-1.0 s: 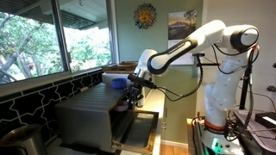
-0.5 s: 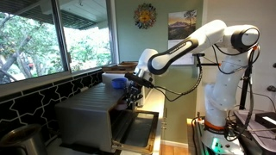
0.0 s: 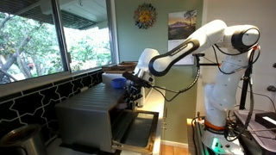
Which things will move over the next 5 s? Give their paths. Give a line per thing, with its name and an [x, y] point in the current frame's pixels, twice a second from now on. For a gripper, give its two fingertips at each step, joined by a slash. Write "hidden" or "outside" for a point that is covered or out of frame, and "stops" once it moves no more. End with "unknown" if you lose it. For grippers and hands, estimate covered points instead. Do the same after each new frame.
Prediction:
gripper: [128, 105]/[127, 105] [128, 105]/[127, 104] [135, 110]/[127, 105] [139, 112]/[128, 105] [139, 112]/[128, 106] [139, 112]/[127, 105] [138, 112]/[126, 105] [138, 112]/[126, 105] [138, 112]/[126, 105] [138, 110]/[126, 104] [137, 108]/[125, 102]

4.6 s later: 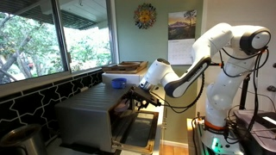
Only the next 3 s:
gripper: [138, 109]/[126, 103] [137, 107]/[125, 101] [136, 104]/[124, 100] [139, 102]/[128, 100] [149, 96]/[139, 96] [152, 86]/[144, 87] [153, 81]/[147, 83]

